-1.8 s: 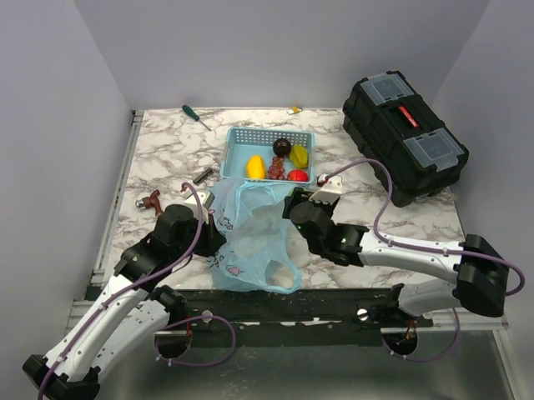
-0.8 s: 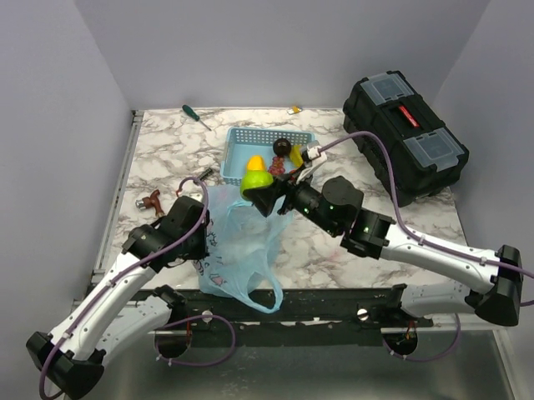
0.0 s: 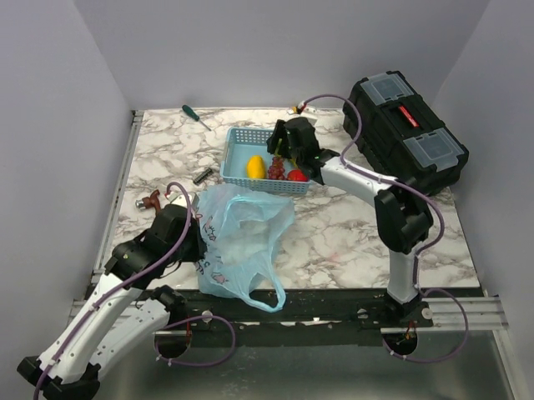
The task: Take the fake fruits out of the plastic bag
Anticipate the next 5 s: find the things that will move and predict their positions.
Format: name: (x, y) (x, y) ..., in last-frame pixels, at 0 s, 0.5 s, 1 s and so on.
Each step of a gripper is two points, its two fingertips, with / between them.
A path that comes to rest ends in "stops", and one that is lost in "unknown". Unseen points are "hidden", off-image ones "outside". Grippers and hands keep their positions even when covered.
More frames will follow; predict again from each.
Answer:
green apple: (280, 149) (271, 156) (272, 159) (256, 152) (243, 146) stops
light blue plastic bag: (243, 242) (243, 242) (243, 242) (243, 242) (243, 242) (242, 241) (240, 238) (237, 231) (236, 223) (238, 218) (245, 220)
robot's left gripper: (206, 247)/(206, 247) (207, 246)/(207, 246) (207, 246)/(207, 246) (207, 247)/(207, 247) (208, 246)/(208, 246) (209, 244)/(209, 244) (211, 233)/(211, 233) (212, 227)/(212, 227) (214, 224)/(214, 224) (211, 228)/(211, 228) (211, 232)/(211, 232)
robot's right gripper: (270, 143)/(290, 146) (262, 151)/(281, 154) (263, 155)/(286, 156) (267, 156)/(293, 156) (263, 213)/(287, 205) (229, 254)/(248, 242) (209, 218)/(233, 210) (210, 199)/(235, 193) (194, 193)/(216, 189) (211, 190)/(225, 187) (221, 205)/(235, 200)

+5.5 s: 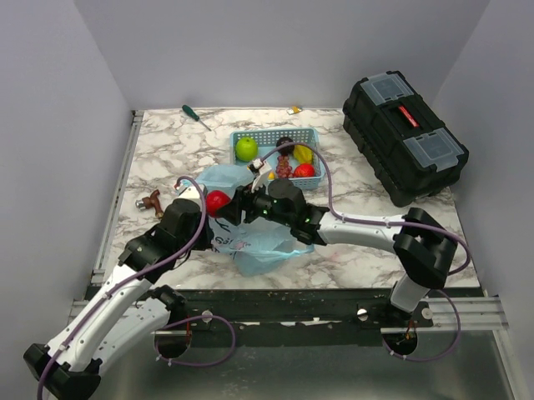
round red apple: (218, 203) (220, 197) (222, 189) (225, 173) (231, 165) (245, 155) (268, 148) (277, 147) (273, 150) (268, 153) (268, 153)
light blue plastic bag: (252, 223) (254, 223) (256, 222) (256, 219) (253, 216) (245, 214) (235, 220) (232, 225) stops
robot's left gripper: (213, 233)/(213, 233) (215, 232)/(215, 232) (222, 237)/(222, 237) (228, 245)/(228, 245) (219, 239)/(219, 239) (208, 236)/(208, 236) (192, 232)/(193, 232) (175, 232)/(202, 228) (150, 229)/(180, 229) (139, 231)/(169, 233) (142, 223)/(173, 226)
robot's right gripper: (218, 211)/(229, 204) (214, 207)/(223, 202) (227, 195)/(231, 194) (230, 175)/(232, 177) (242, 170)/(239, 175) (247, 165)/(249, 171) (272, 136)/(283, 139) (276, 148)/(291, 149) (270, 156)/(287, 155) (272, 158)/(296, 157) (306, 158)/(334, 160)

